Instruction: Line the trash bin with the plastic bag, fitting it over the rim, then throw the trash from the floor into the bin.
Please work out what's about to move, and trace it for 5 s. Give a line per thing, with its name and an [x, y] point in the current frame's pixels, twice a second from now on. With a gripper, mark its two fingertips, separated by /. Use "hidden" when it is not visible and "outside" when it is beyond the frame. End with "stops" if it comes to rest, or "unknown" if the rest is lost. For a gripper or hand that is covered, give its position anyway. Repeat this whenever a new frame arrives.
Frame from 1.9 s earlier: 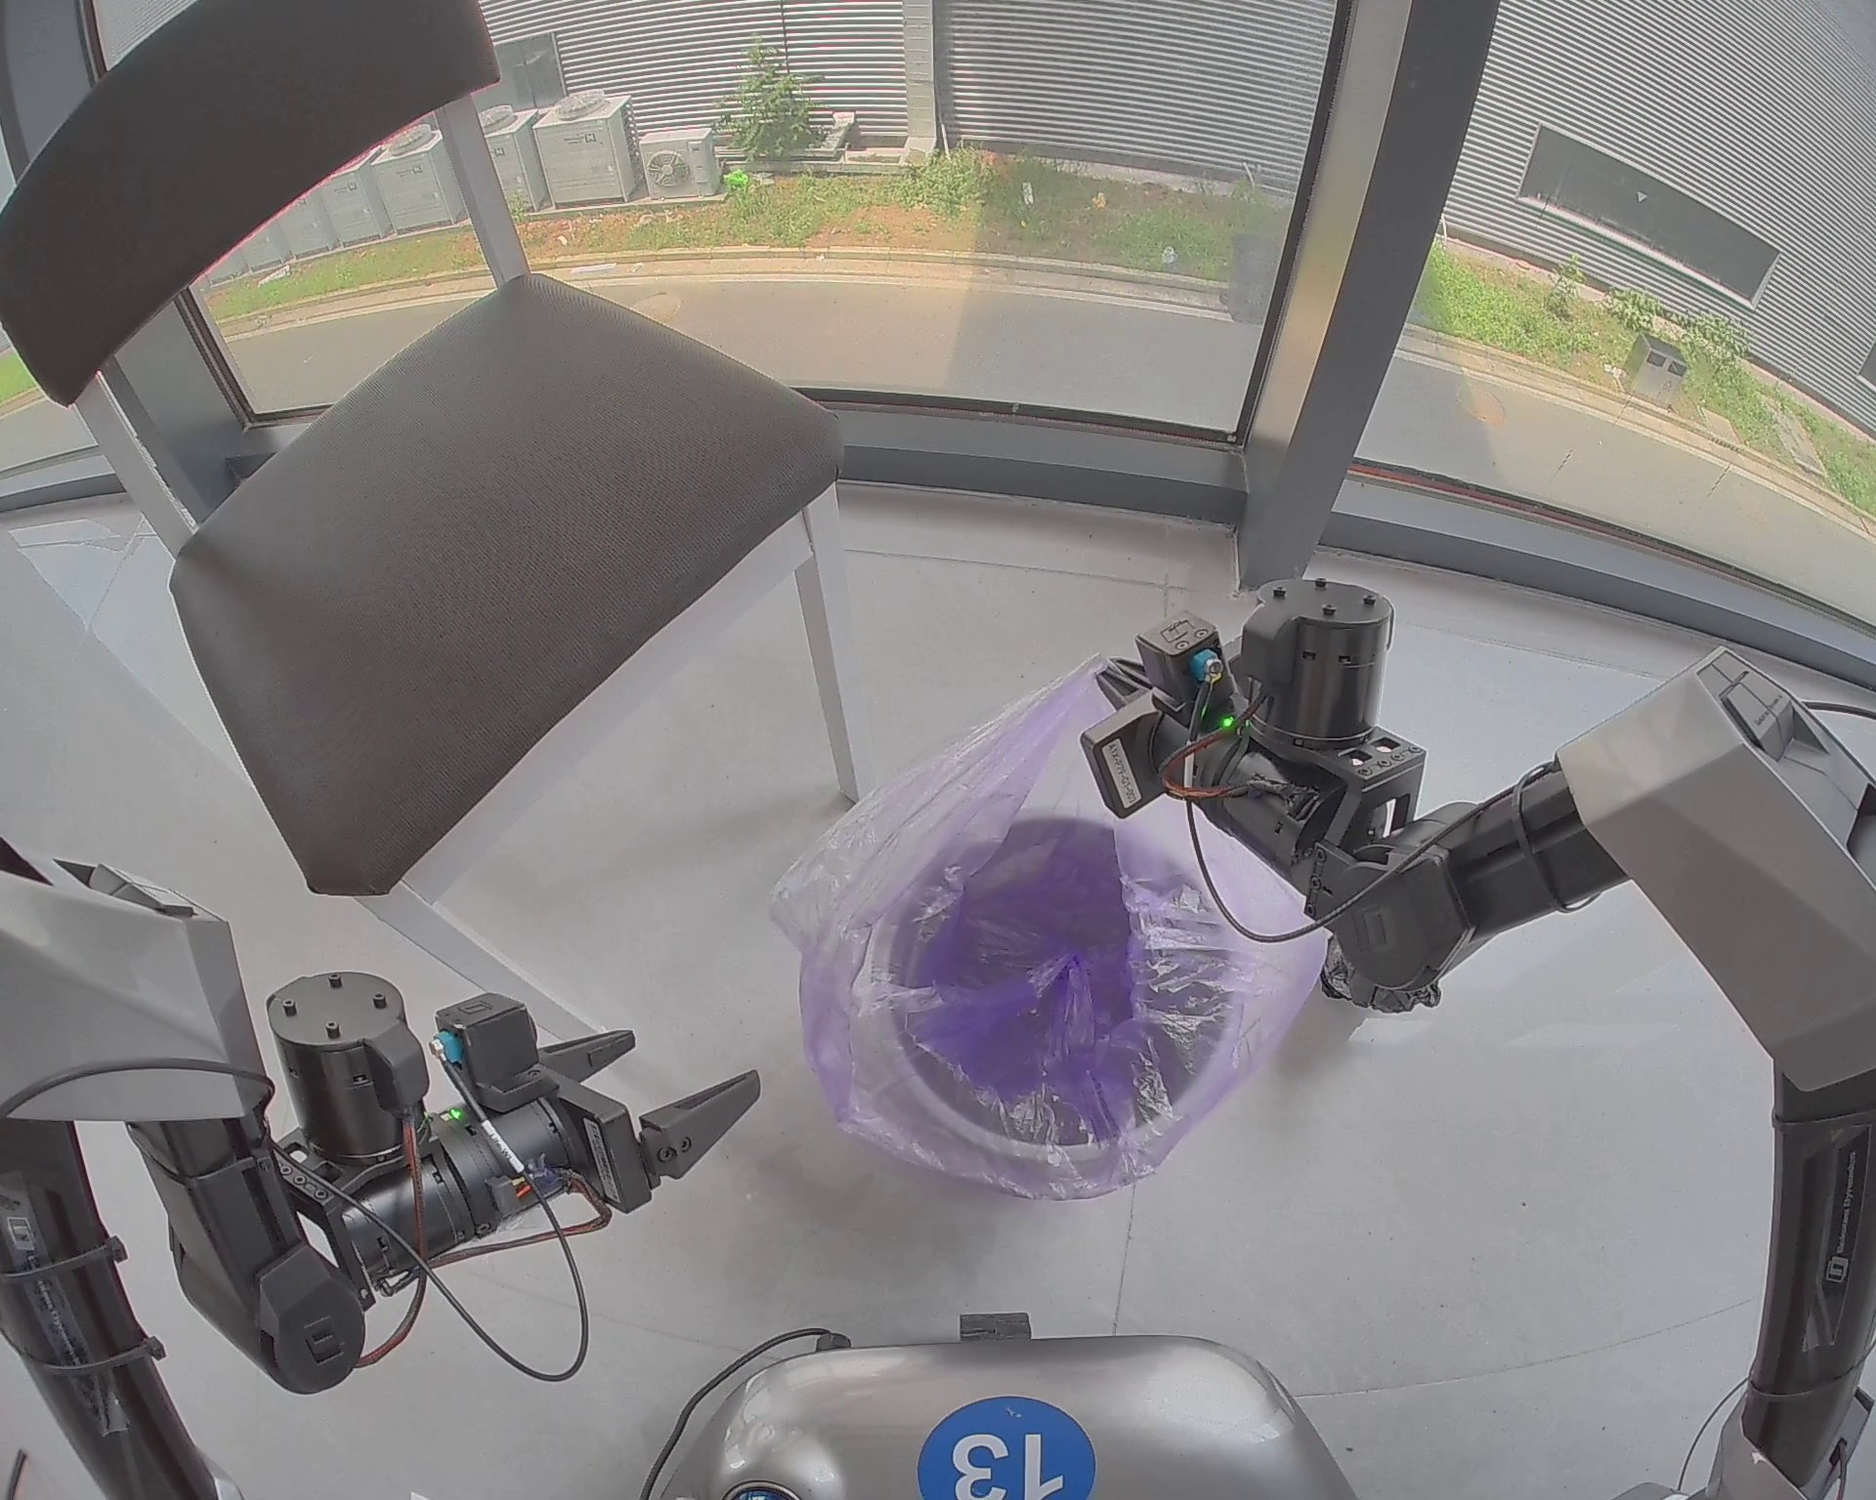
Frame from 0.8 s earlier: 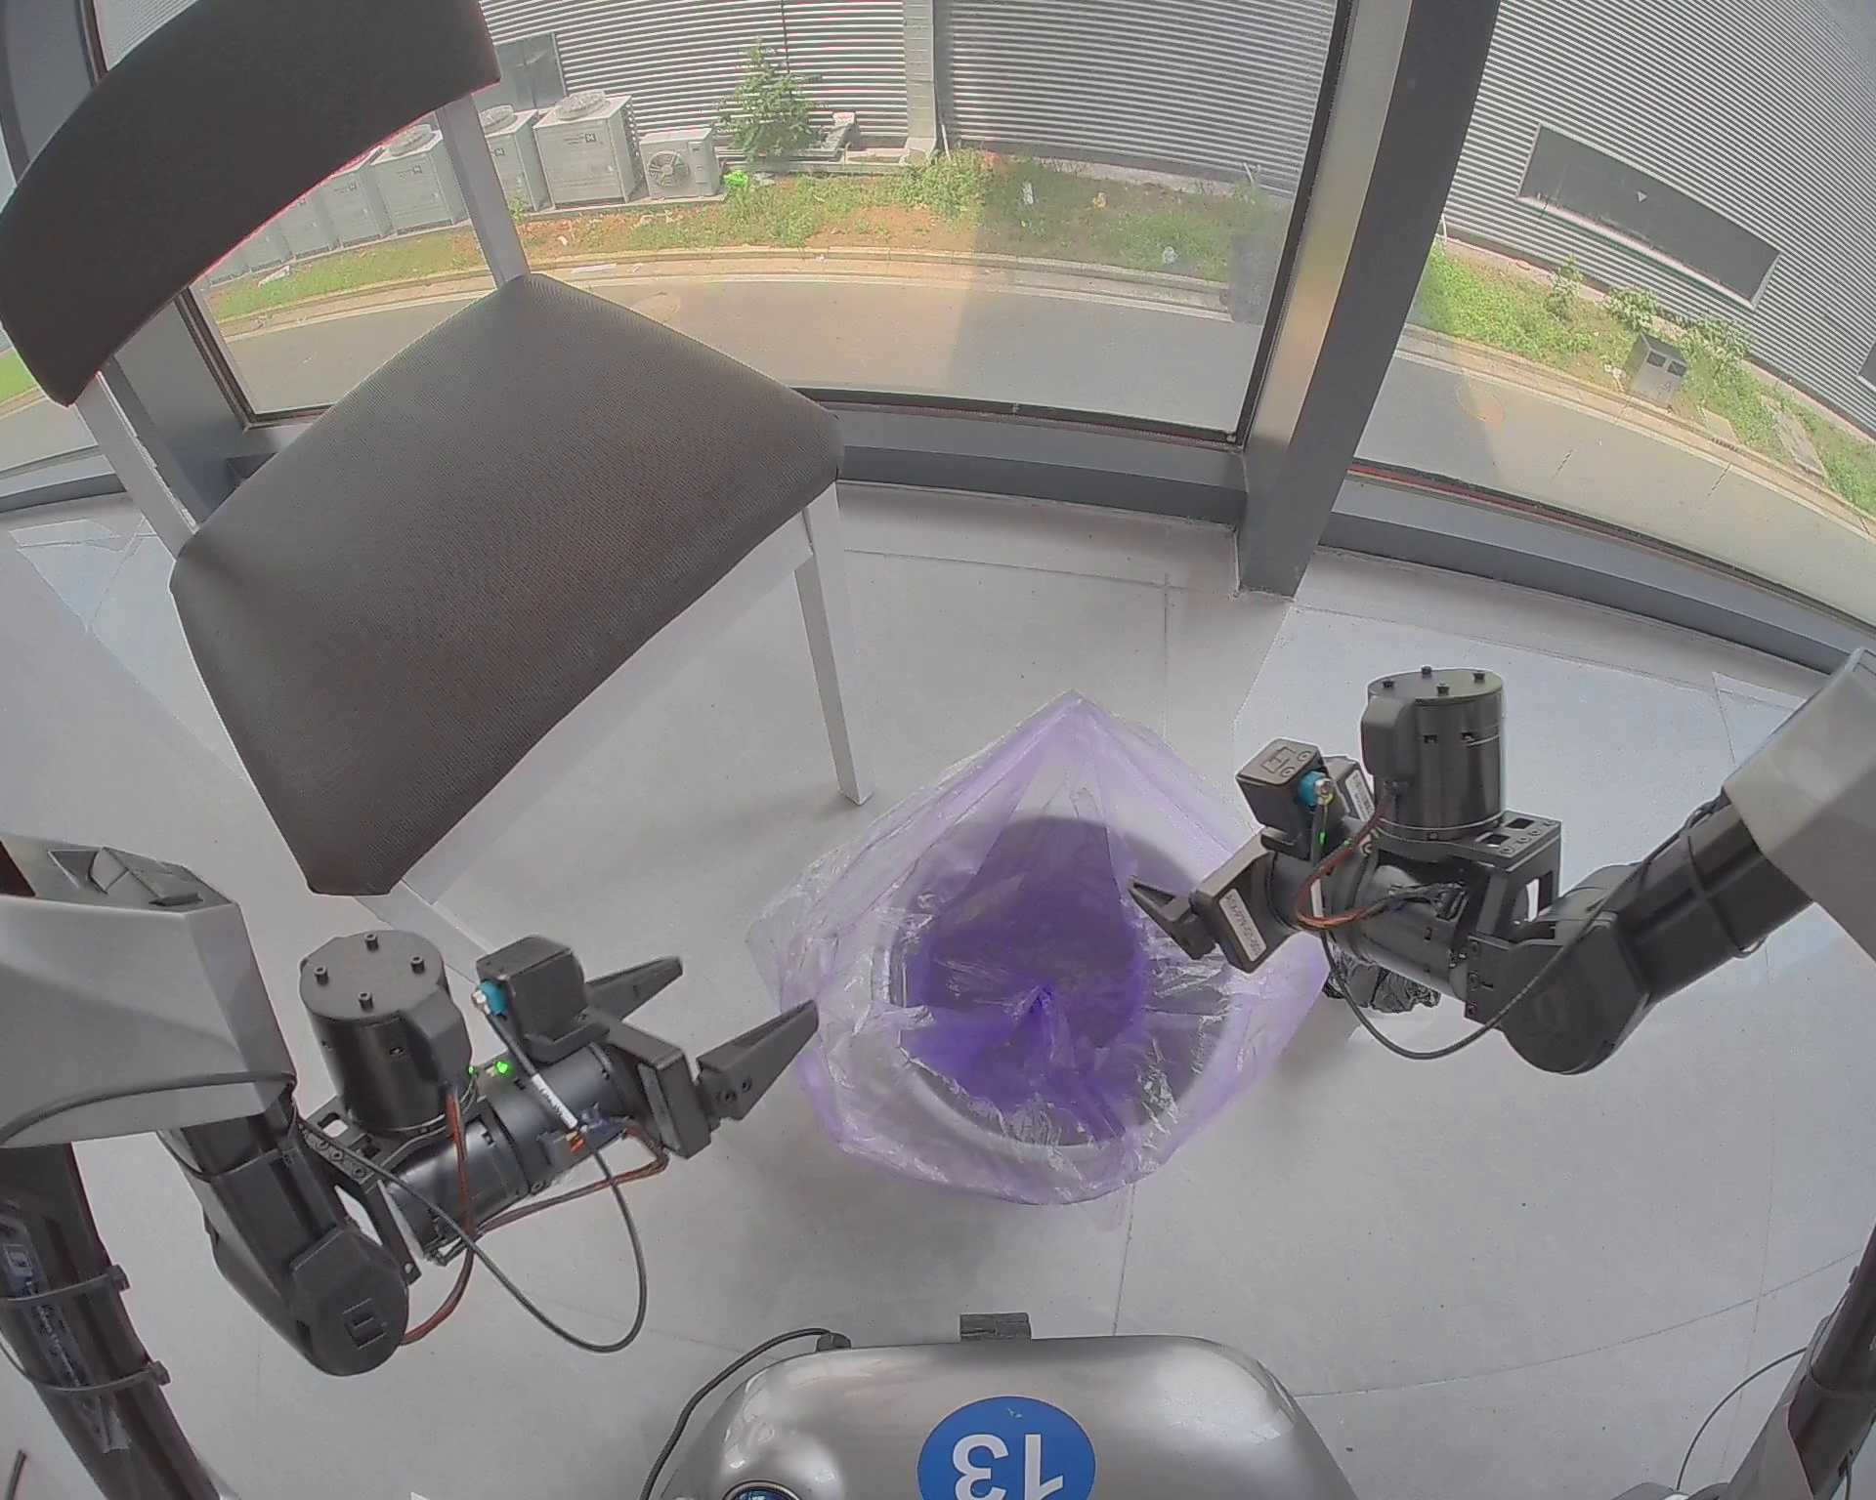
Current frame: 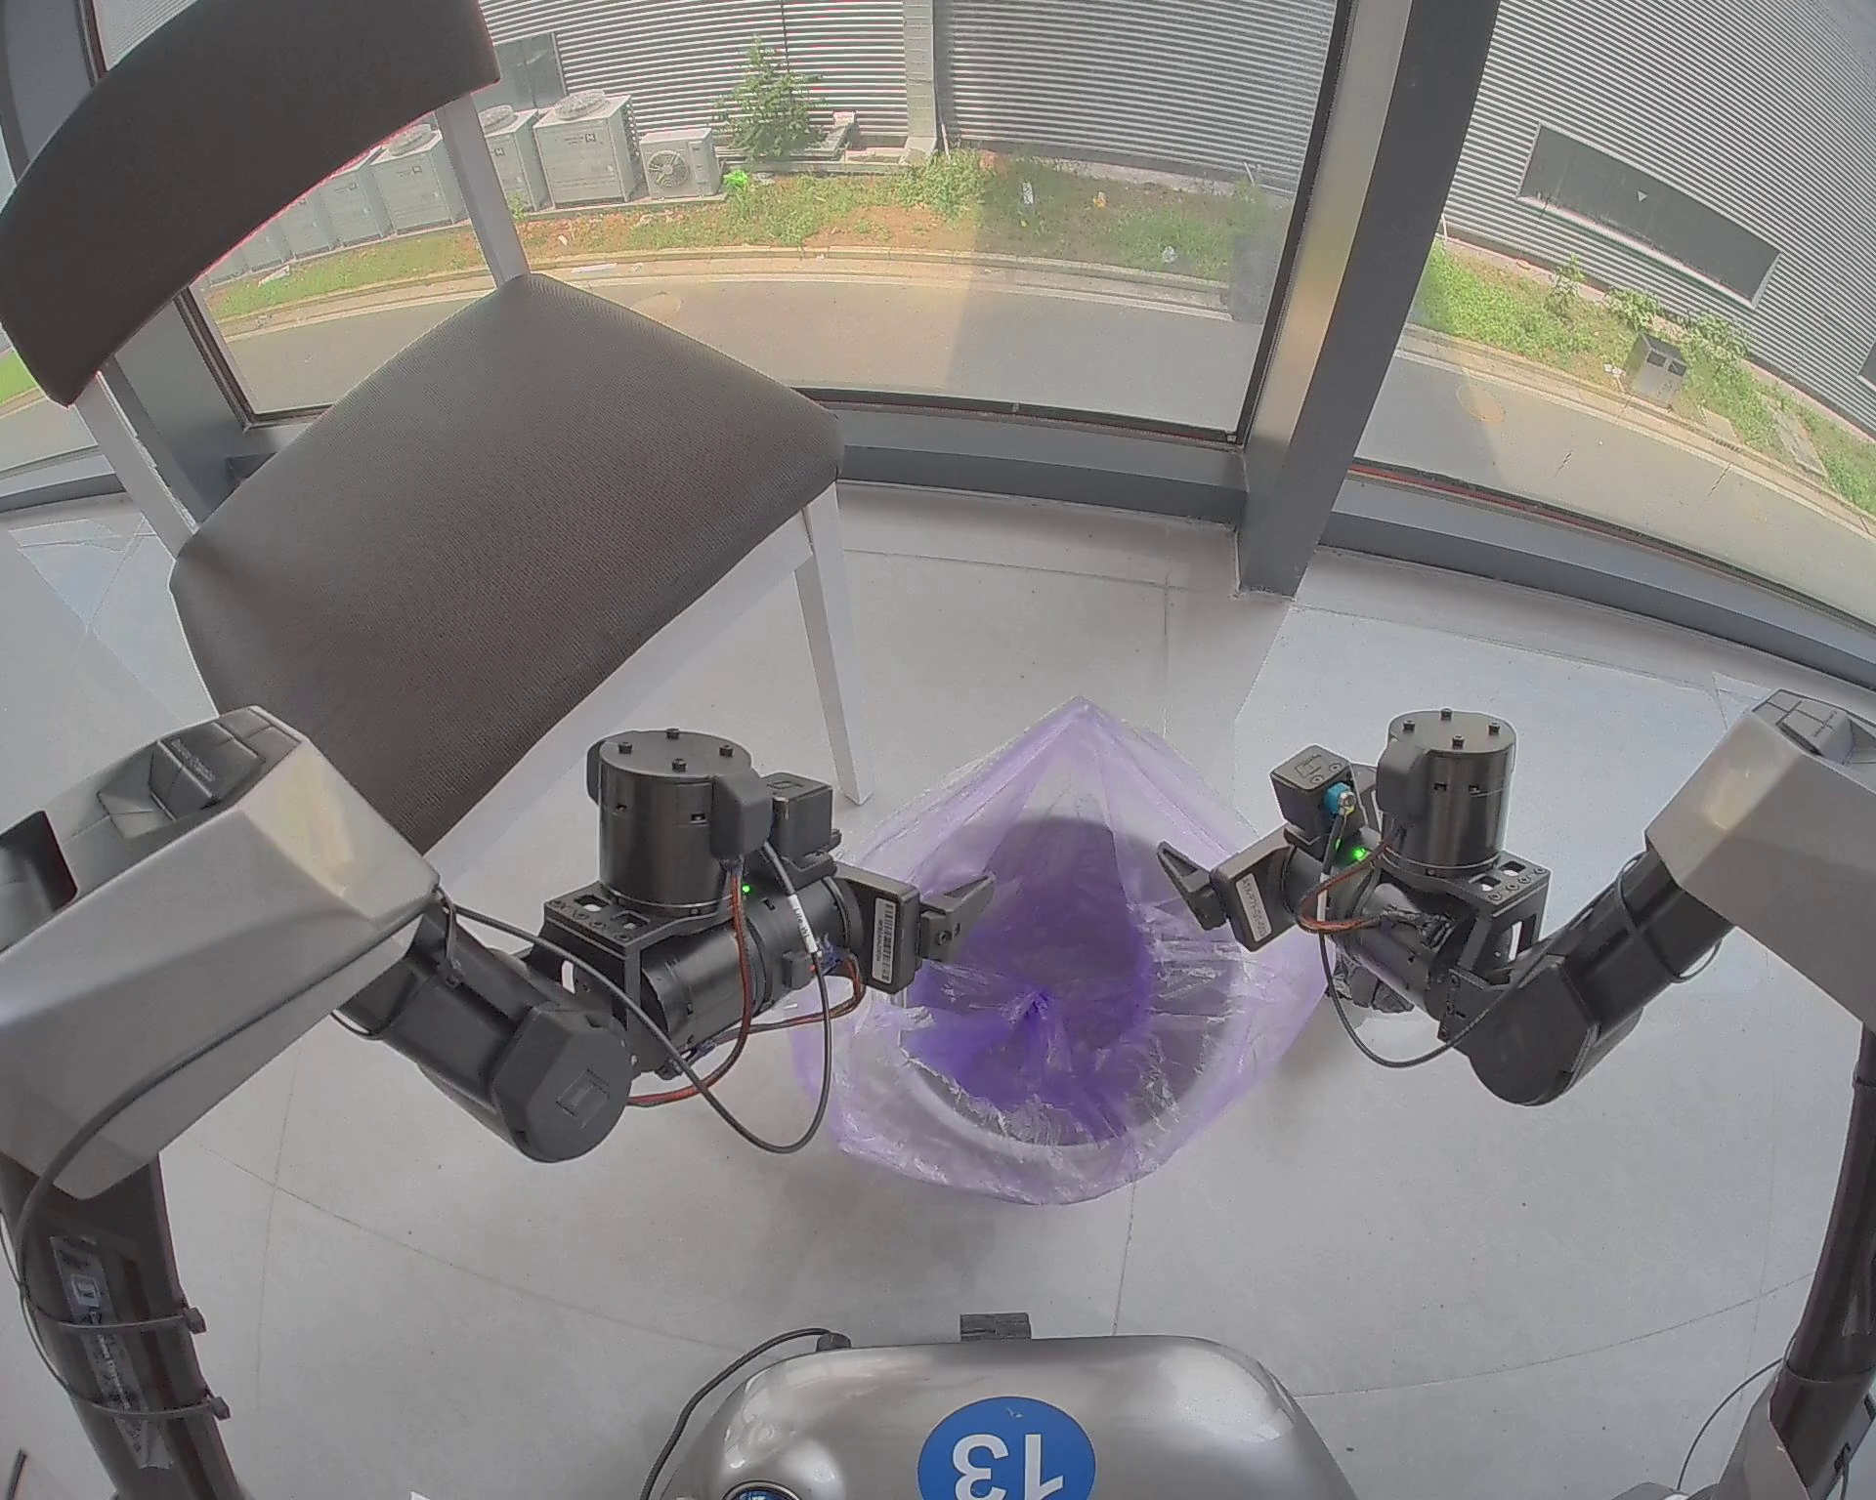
purple plastic bag: [1049, 961] [1052, 961] [1058, 964] [1060, 968] [1061, 972] [1059, 979] [1056, 987] [1055, 990] stops
robot's left gripper: [847, 841]/[991, 889] [813, 826]/[951, 872] [779, 828]/[914, 867] [768, 807]/[902, 840] [762, 823]/[892, 855] [753, 854]/[880, 886] [743, 866]/[871, 901] [706, 874]/[842, 908] [707, 946]/[840, 983] [738, 970]/[861, 1005] [748, 976]/[865, 1008]
robot's right gripper: [1162, 838]/[1290, 762] [1174, 796]/[1297, 733] [1182, 781]/[1304, 720] [1181, 781]/[1301, 724] [1185, 790]/[1301, 735] [1210, 814]/[1322, 762] [1209, 801]/[1323, 756] [1240, 815]/[1358, 765] [1274, 909]/[1390, 855] [1240, 976]/[1349, 923] [1217, 976]/[1322, 928]

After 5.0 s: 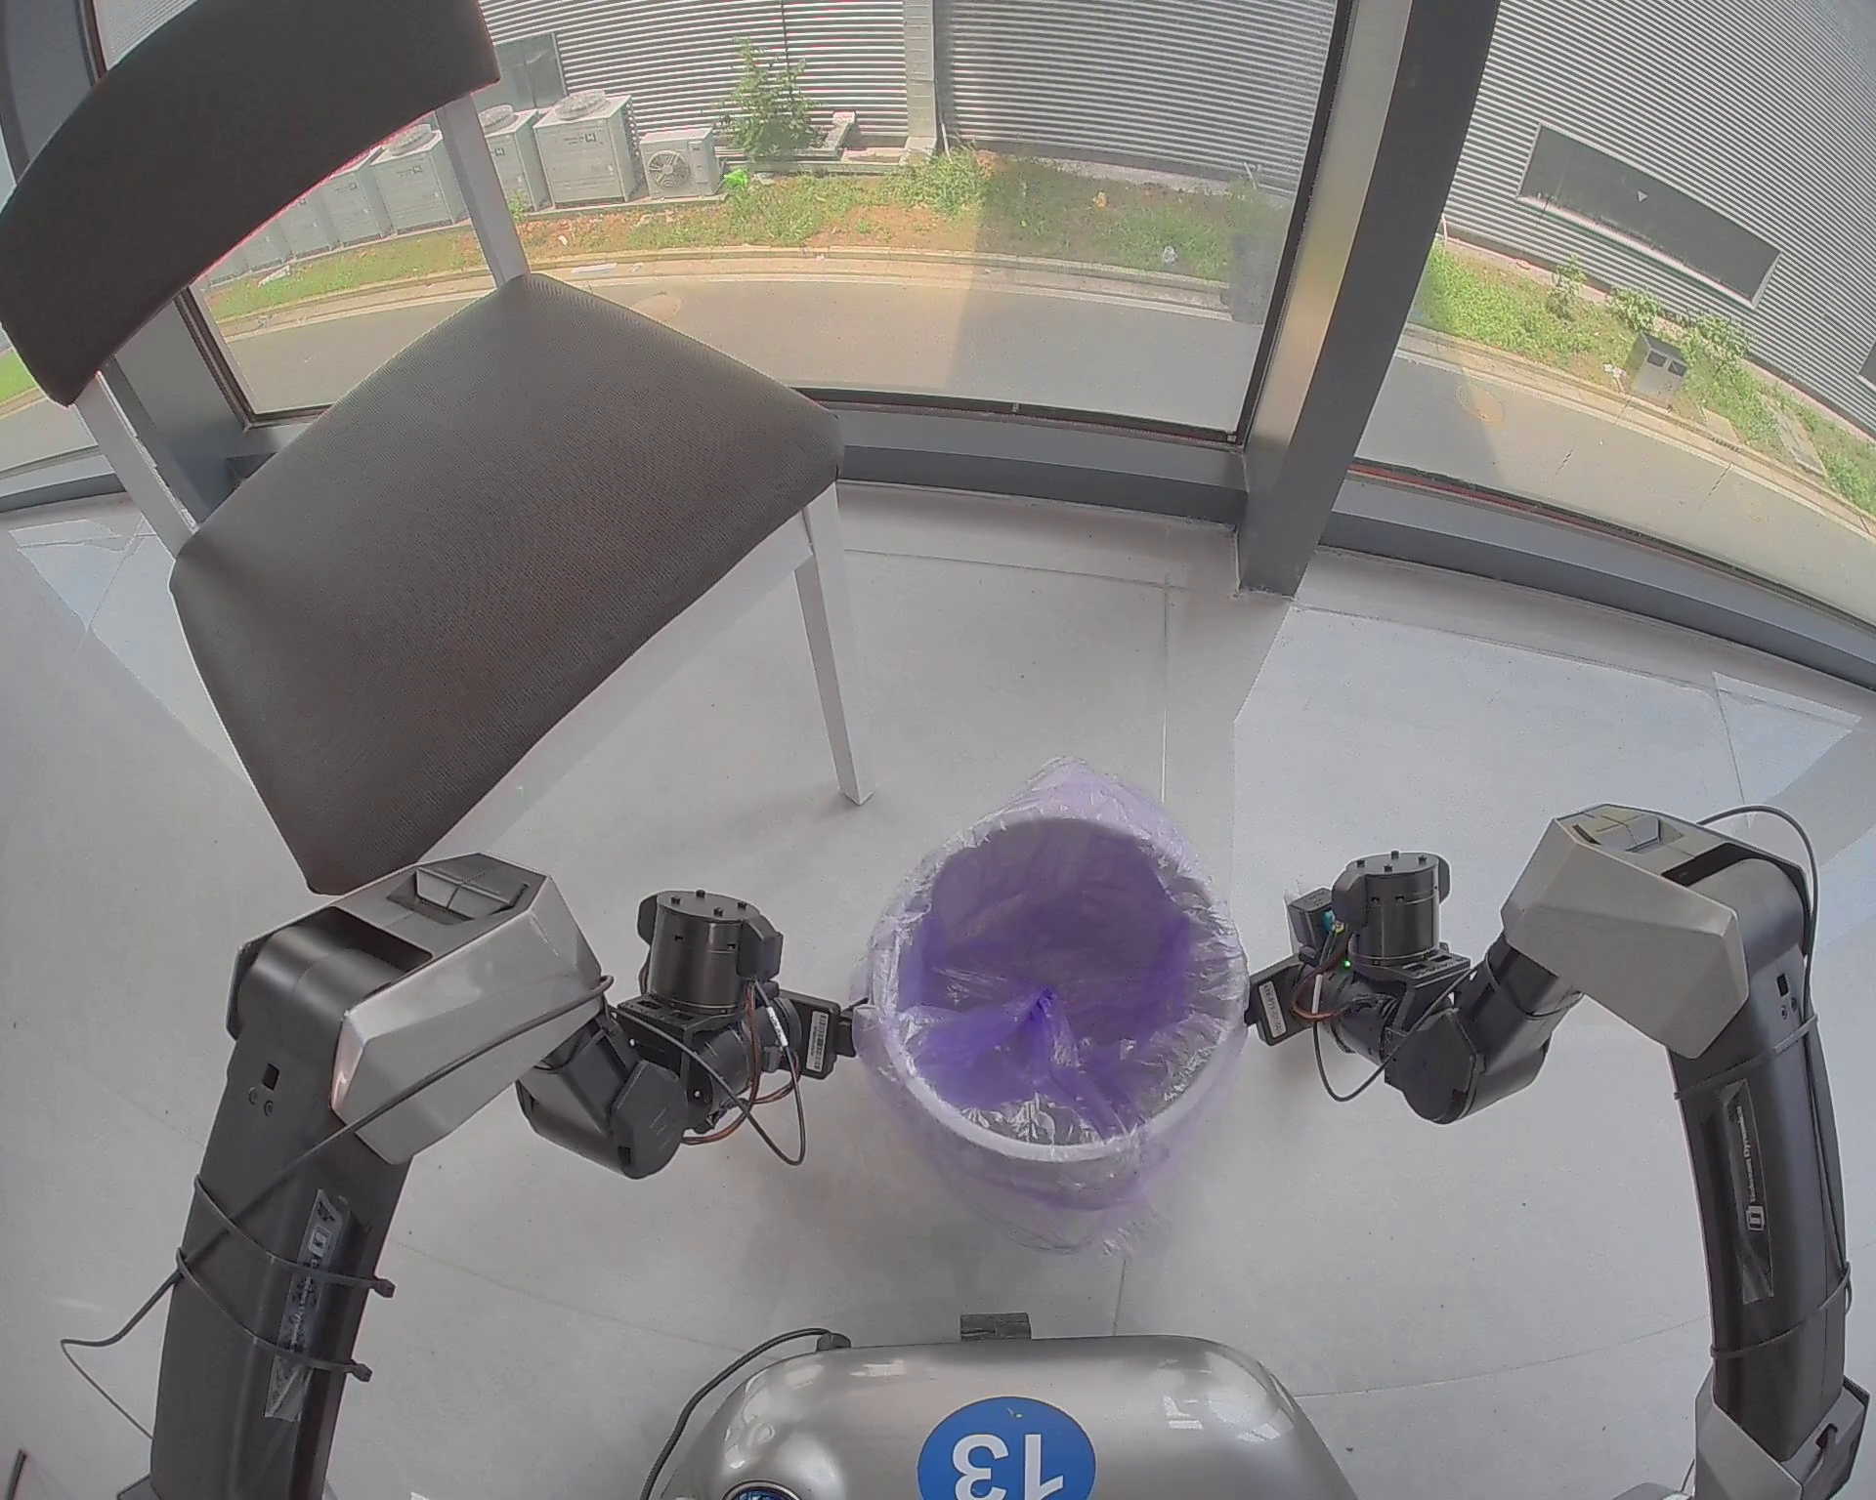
robot's left gripper: [748, 976]/[865, 1008] [716, 972]/[836, 1002] [670, 947]/[804, 982] [683, 903]/[837, 952] [682, 910]/[864, 982] [625, 753]/[832, 822] [454, 553]/[652, 586] [340, 516]/[522, 525] [232, 582]/[396, 585] [229, 607]/[390, 616] [227, 619]/[387, 629]
robot's right gripper: [1217, 976]/[1322, 928] [1243, 956]/[1351, 916] [1285, 950]/[1399, 914] [1345, 961]/[1467, 924] [1438, 985]/[1564, 945] [1495, 838]/[1625, 815] [1500, 701]/[1623, 695] [1446, 791]/[1543, 805] [1414, 863]/[1508, 875] [1389, 908]/[1473, 929] [1369, 909]/[1447, 934]

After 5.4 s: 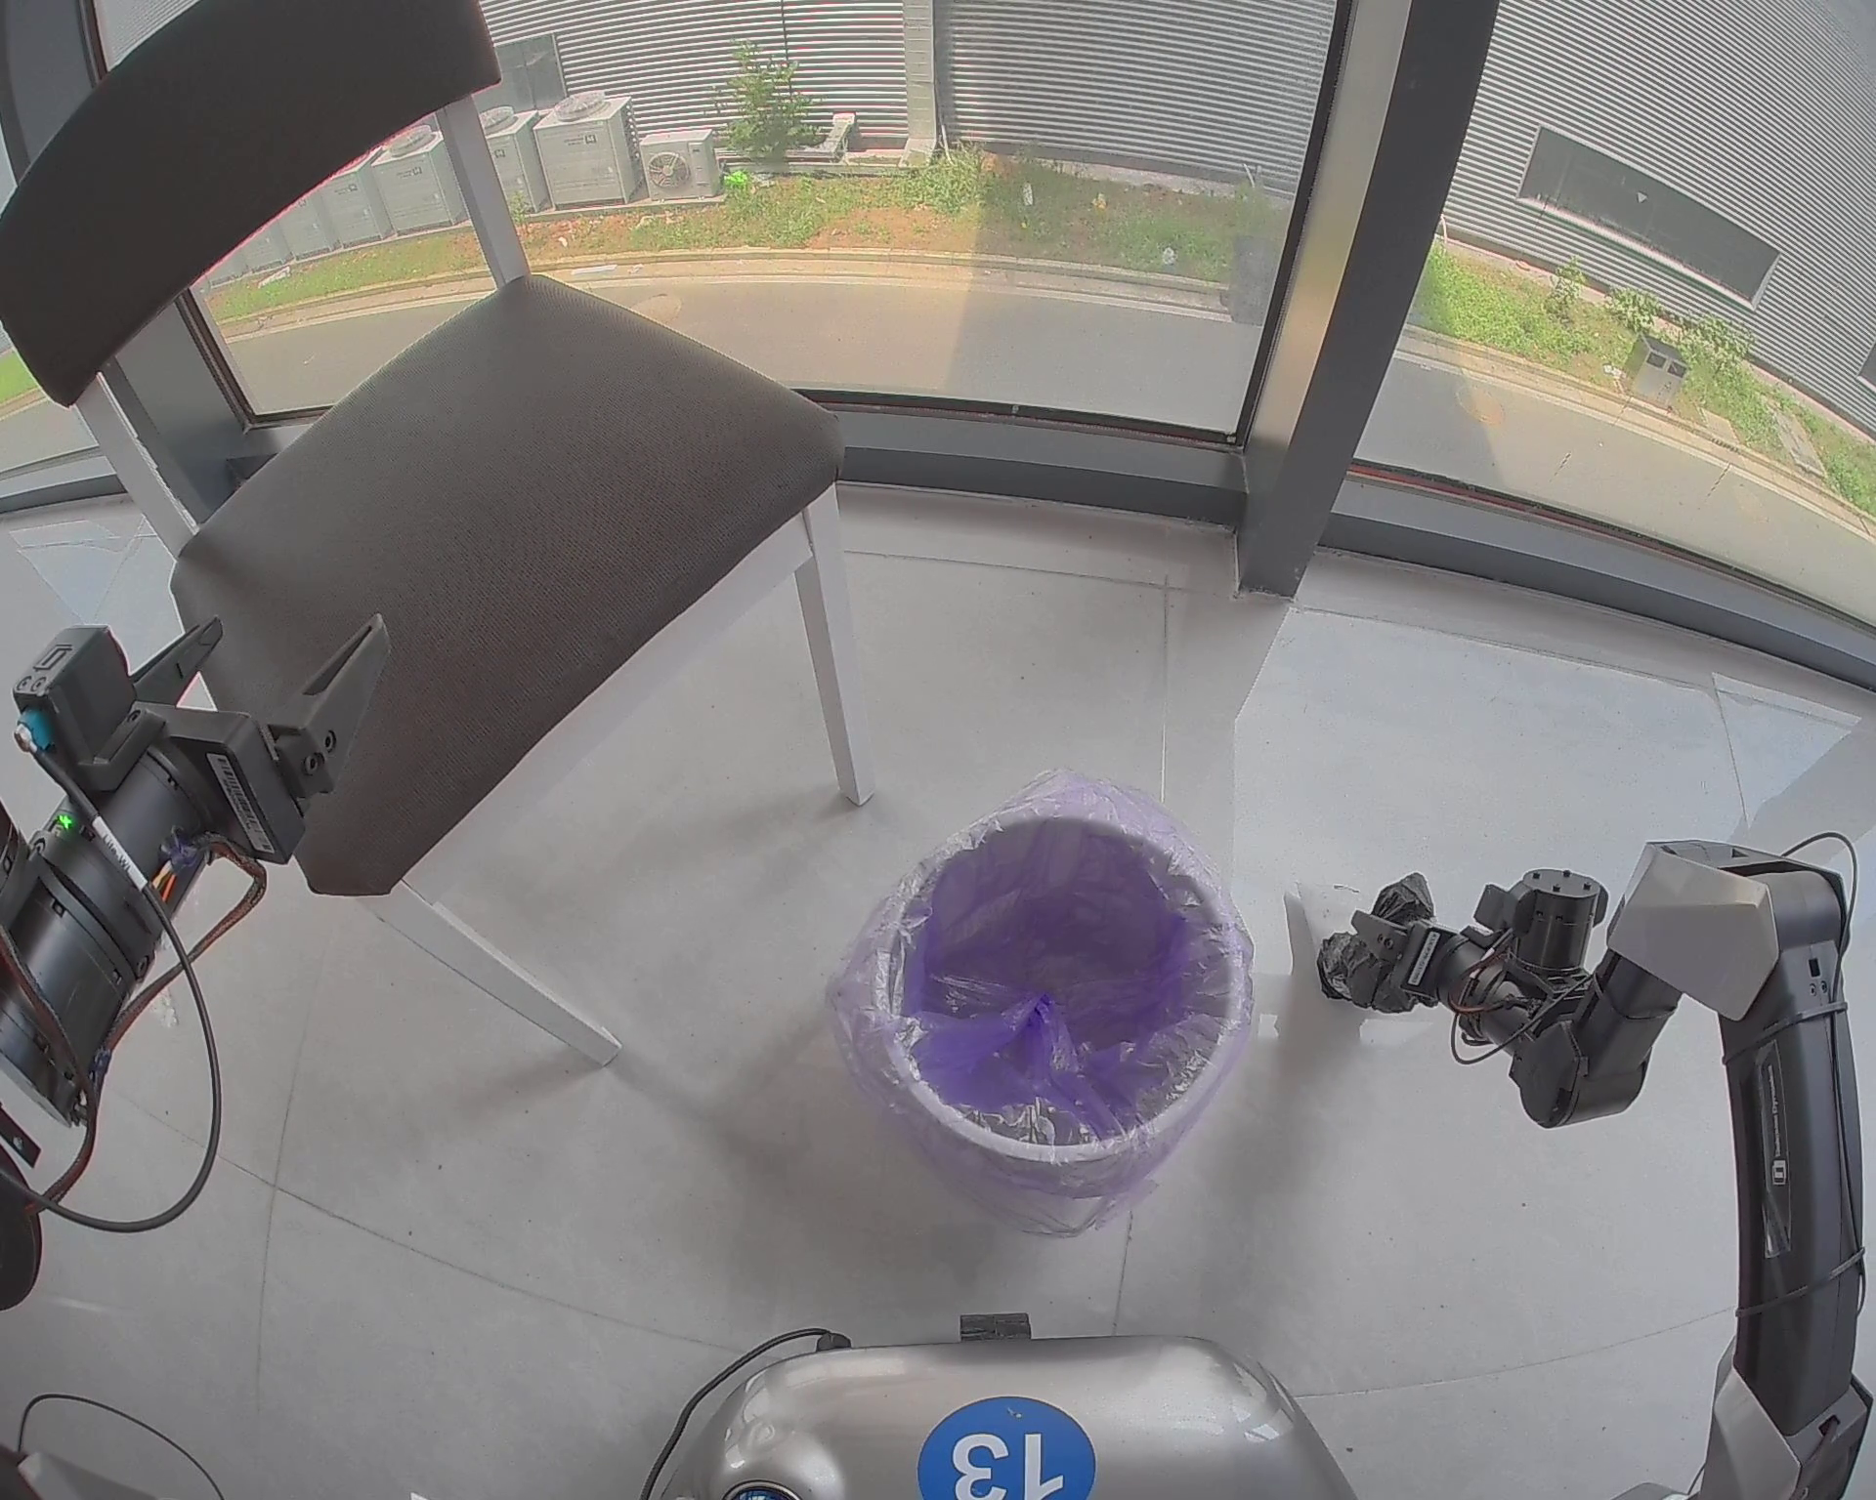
crumpled black and white trash: [1369, 949] [1365, 945] [1363, 940] [1365, 934] [1366, 929] [1364, 933] [1365, 935] [1368, 937] [1382, 898] [1399, 812] [1381, 715]
robot's left gripper: [223, 632]/[382, 644] [219, 633]/[378, 644] [220, 640]/[378, 652] [220, 641]/[379, 654] [222, 654]/[381, 670] [215, 659]/[373, 675] [210, 657]/[368, 673] [213, 667]/[371, 686] [218, 684]/[377, 709] [239, 713]/[399, 757] [236, 747]/[397, 801]
robot's right gripper: [1362, 909]/[1440, 937] [1359, 892]/[1438, 922] [1354, 880]/[1433, 913] [1355, 880]/[1435, 918] [1362, 861]/[1440, 904] [1355, 876]/[1433, 918] [1393, 896]/[1398, 898] [1400, 898]/[1404, 900] [1422, 852]/[1426, 854] [1448, 746]/[1453, 749] [1415, 647]/[1420, 650]

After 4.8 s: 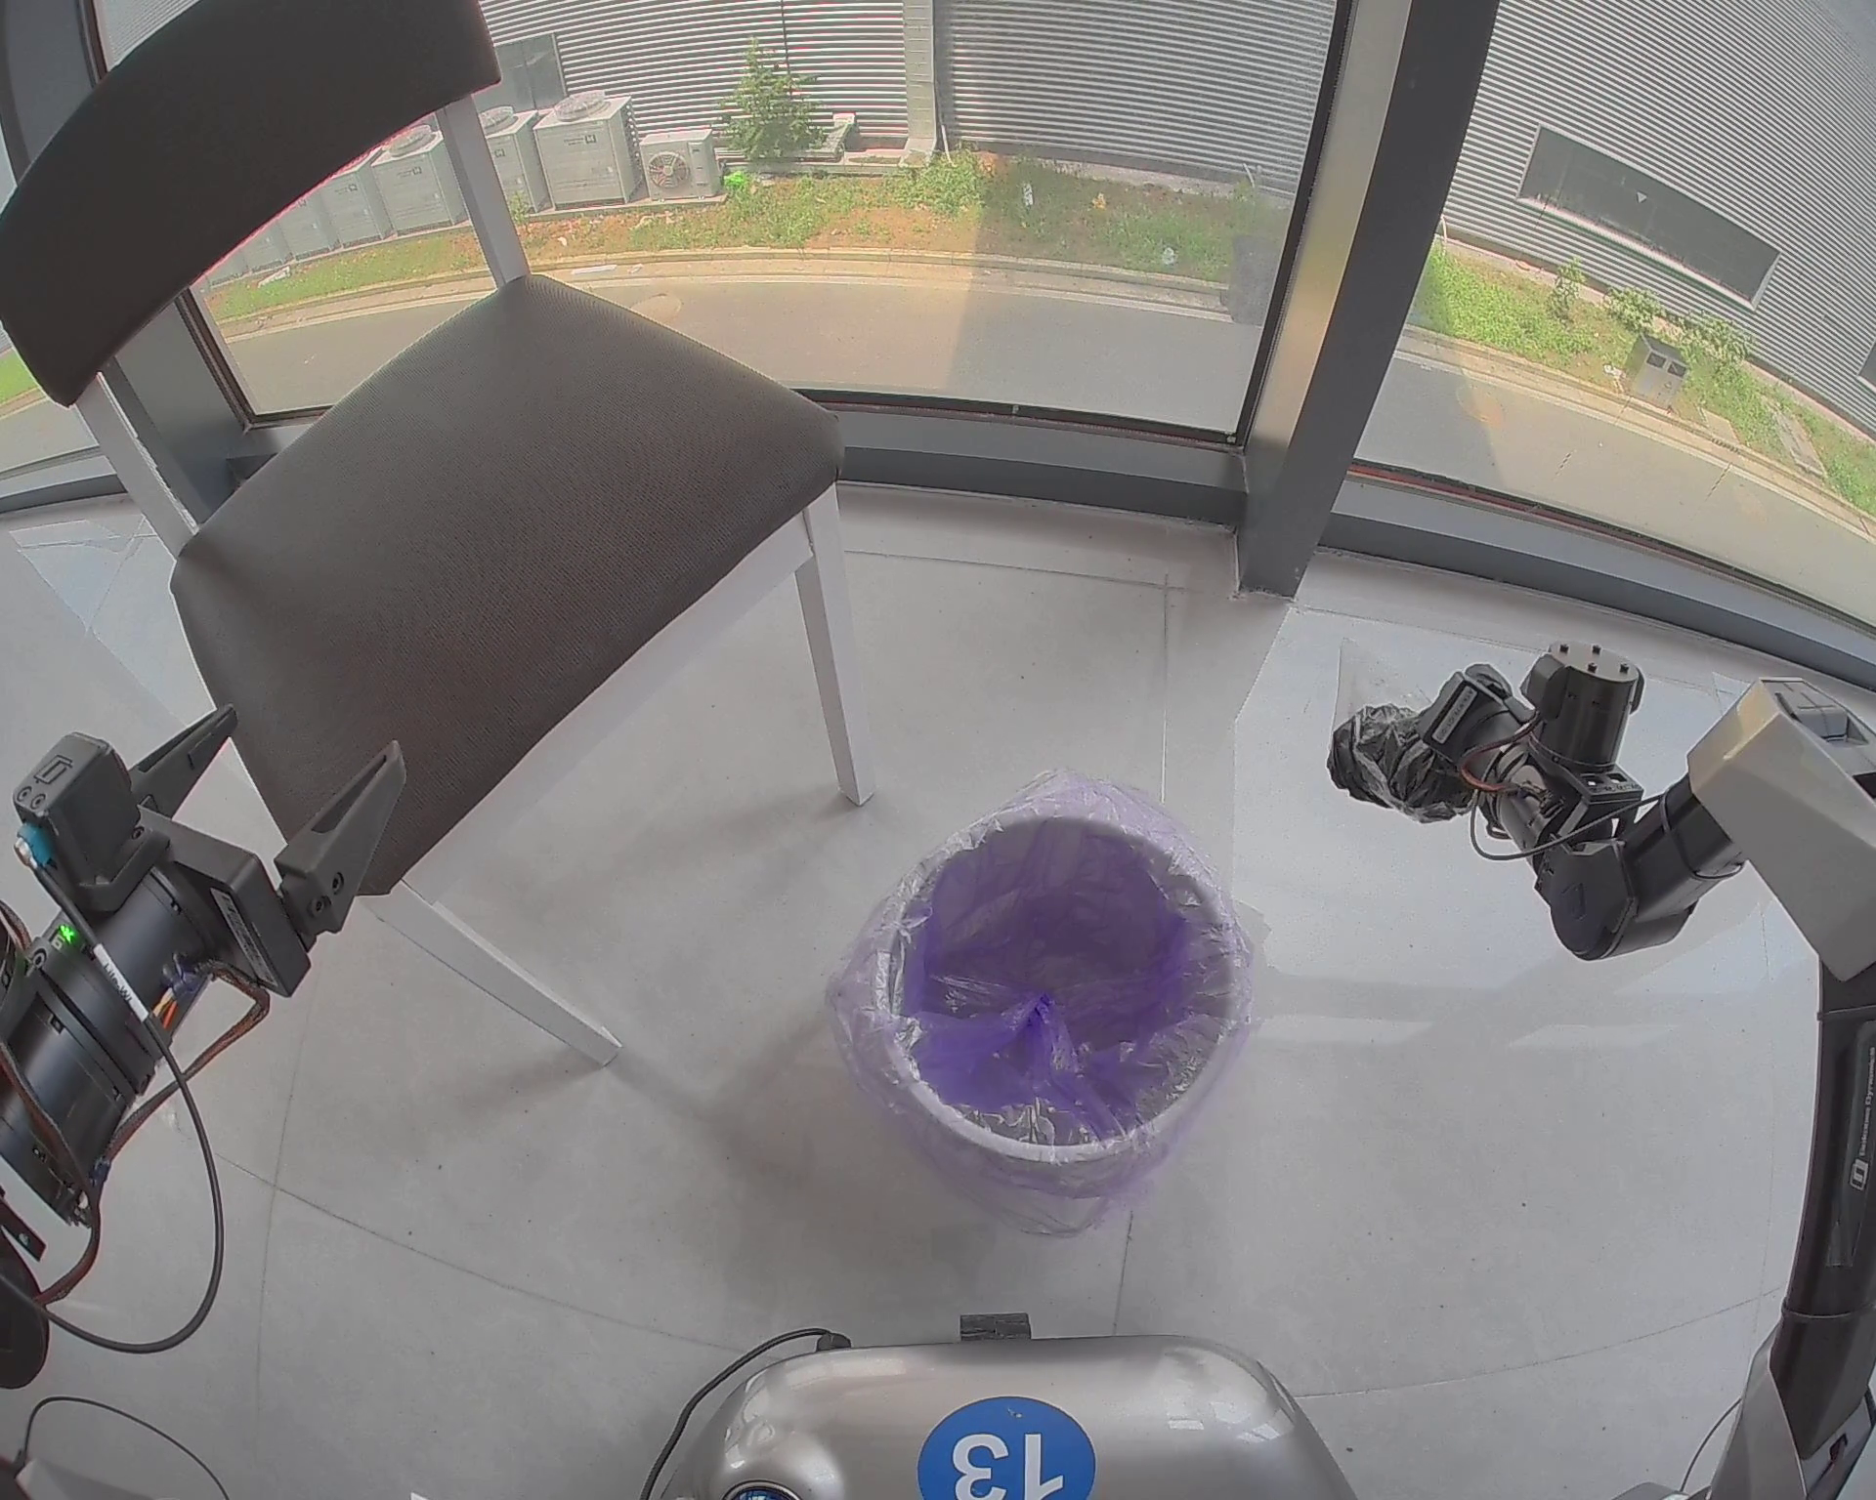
crumpled black and white trash: [1404, 741] [1305, 736] [1172, 847] [1113, 932] [1106, 967] [1099, 1002] [1117, 989] [1112, 995] [1081, 1021] [1072, 1033] [1086, 1022]
robot's left gripper: [238, 728]/[398, 777] [239, 771]/[400, 837] [243, 801]/[405, 879] [247, 808]/[410, 890] [257, 822]/[420, 908] [258, 833]/[420, 920] [261, 848]/[423, 936] [259, 850]/[421, 937] [254, 838]/[414, 926] [246, 801]/[402, 901] [239, 784]/[393, 889]
robot's right gripper: [1440, 676]/[1445, 679] [1340, 634]/[1346, 636] [1175, 777]/[1182, 777] [1103, 885]/[1111, 884] [1074, 917]/[1080, 917] [1131, 930]/[1138, 930] [1171, 941]/[1177, 940] [1129, 921]/[1135, 920] [1100, 986]/[1106, 985] [1063, 922]/[1070, 920] [1100, 918]/[1106, 914]

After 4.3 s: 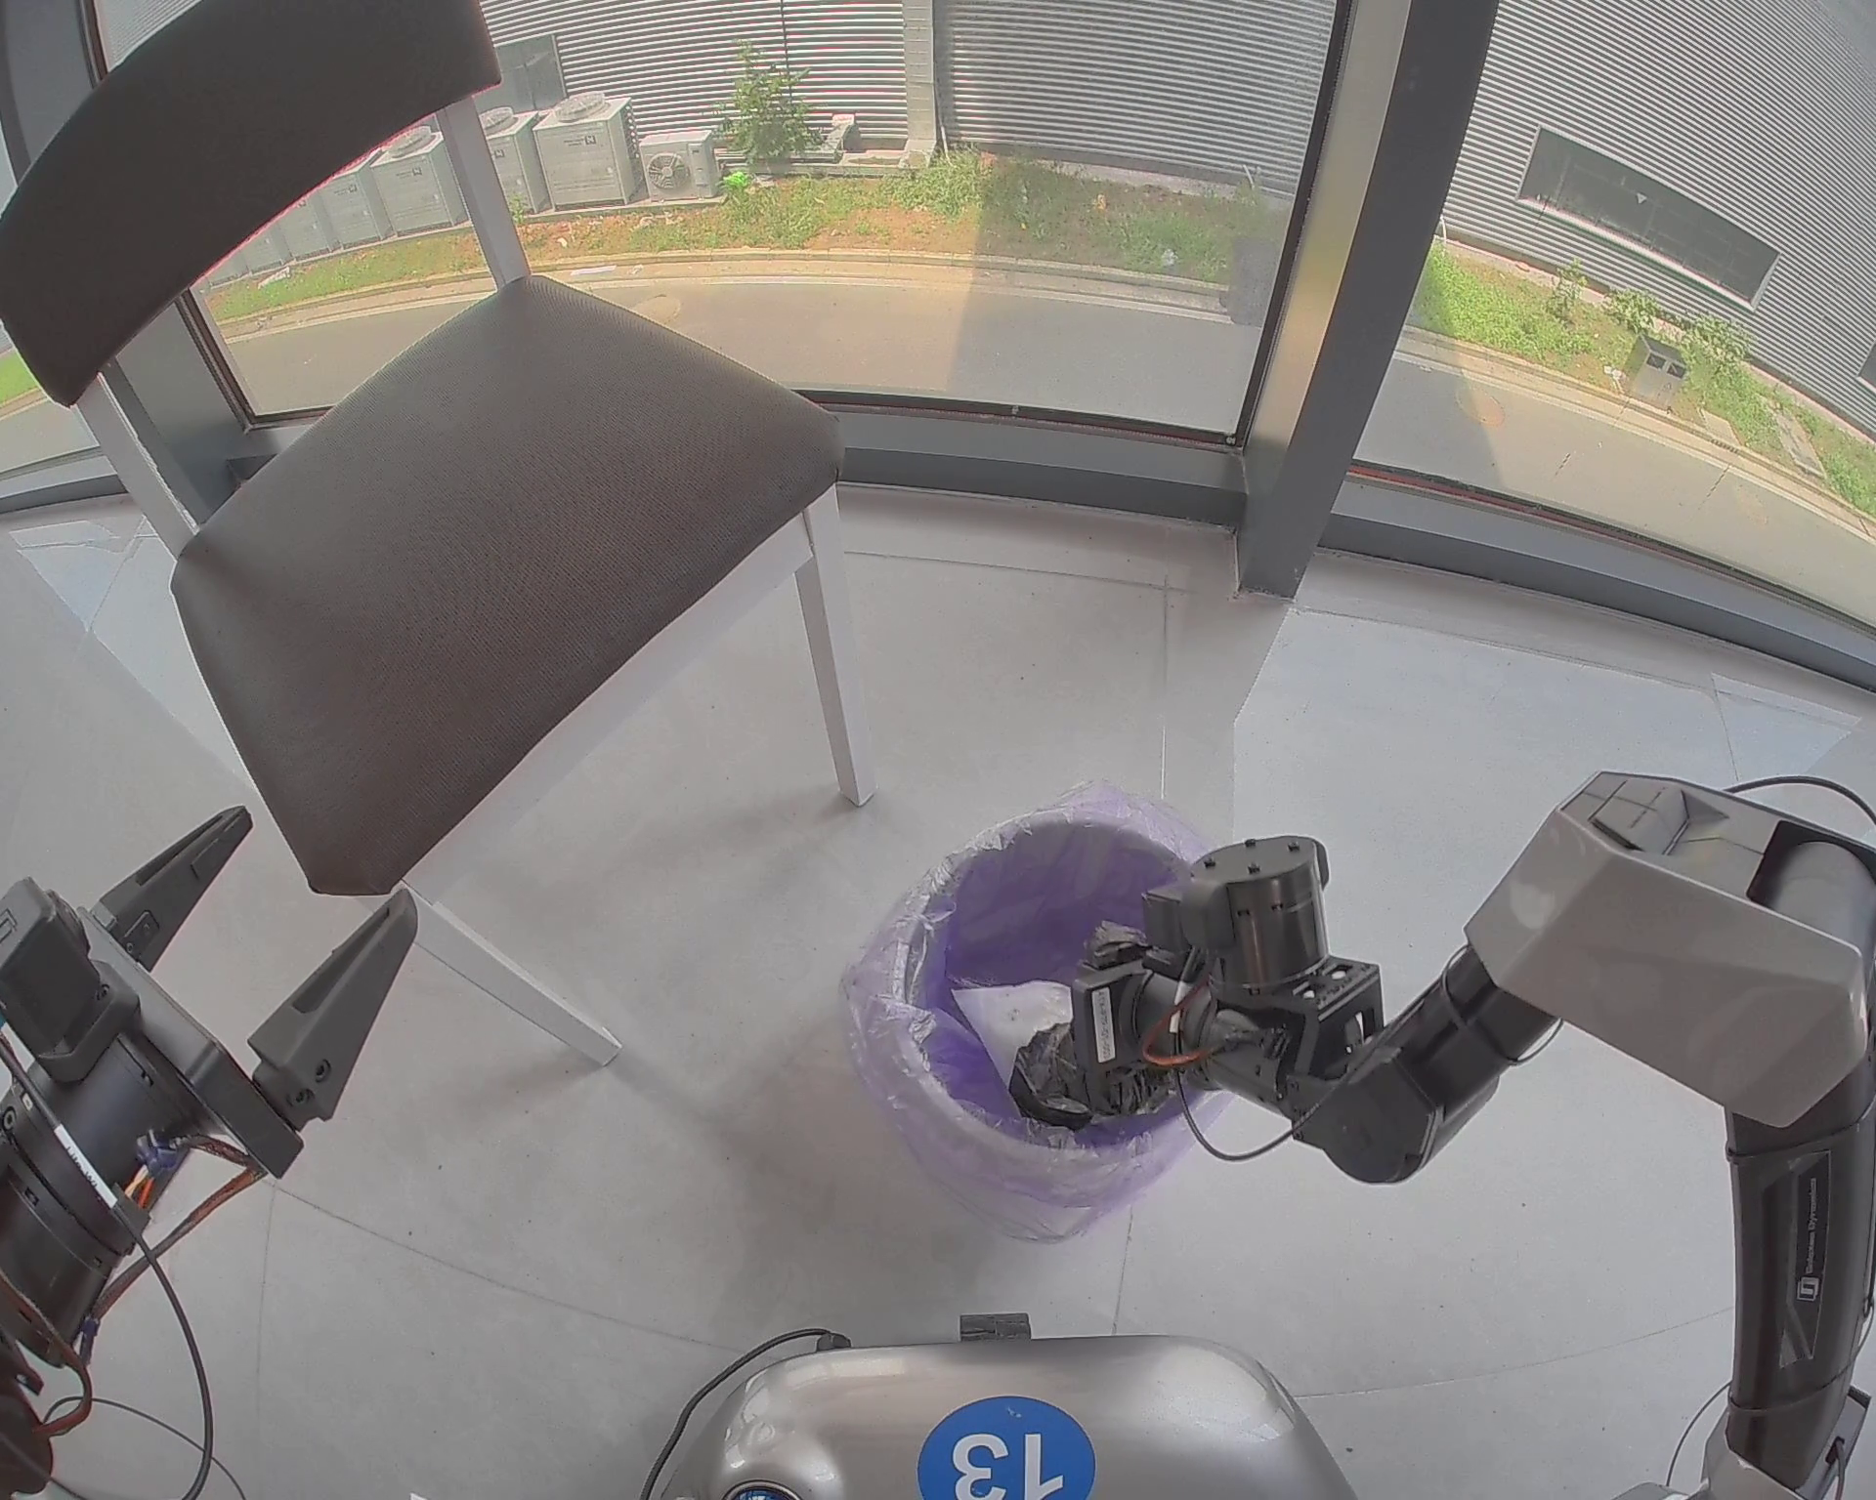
crumpled black and white trash: [1067, 1037] [1081, 1027] [1094, 1016] [1104, 1009] [1098, 1017] [1092, 1025] [1088, 1025] [1102, 1005] [1070, 987] [1085, 984] [1108, 1034]
robot's left gripper: [249, 822]/[407, 918] [242, 786]/[396, 892] [253, 797]/[408, 906] [269, 810]/[425, 921] [279, 820]/[435, 930] [288, 830]/[444, 940] stops
robot's right gripper: [1076, 957]/[1082, 956] [1080, 900]/[1086, 897] [1107, 916]/[1113, 912] [1096, 949]/[1101, 944] [1079, 964]/[1085, 960] [1063, 990]/[1068, 985] [1077, 974]/[1082, 969] [1091, 929]/[1096, 924] [1066, 915]/[1072, 909] [1078, 913]/[1083, 907] [1034, 965]/[1142, 856]

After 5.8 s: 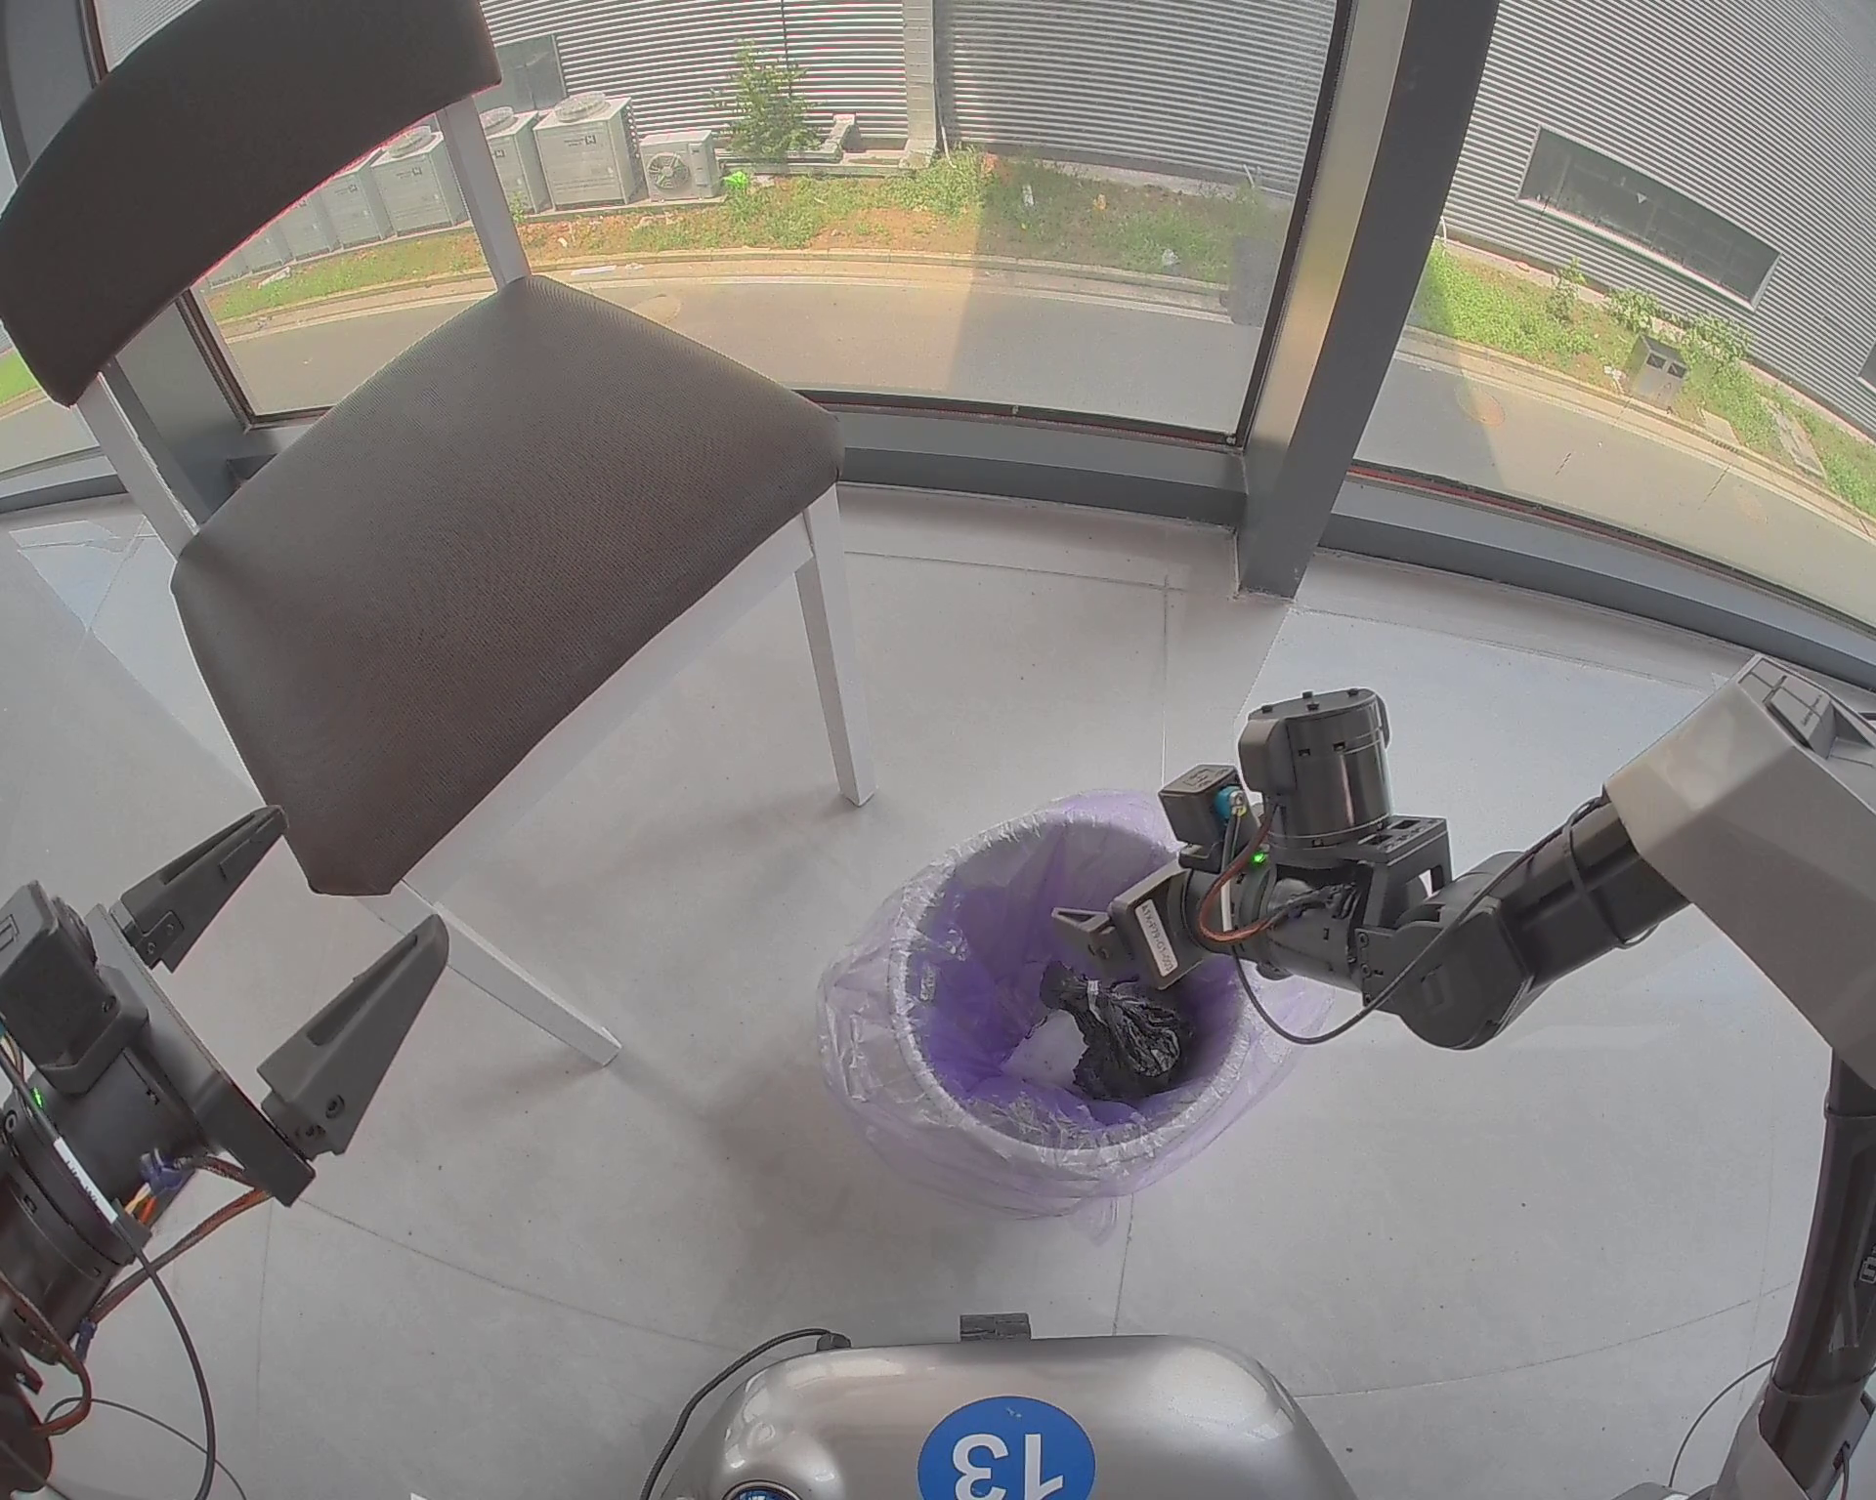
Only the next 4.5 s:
robot's left gripper: [290, 830]/[446, 960] [202, 812]/[388, 1042] [179, 832]/[368, 1065] [174, 834]/[364, 1062] [177, 853]/[363, 1049] [228, 868]/[403, 1032] [249, 870]/[423, 1032] stops
robot's right gripper: [1074, 902]/[1199, 831] [1192, 899]/[1316, 854] [1242, 878]/[1364, 842] [1236, 879]/[1356, 845] [1297, 899]/[1404, 833] [1323, 1029]/[1388, 908] [1268, 1098]/[1325, 975] [1236, 1081]/[1291, 960] [1222, 1088]/[1268, 984] [1244, 1027]/[1246, 1022]

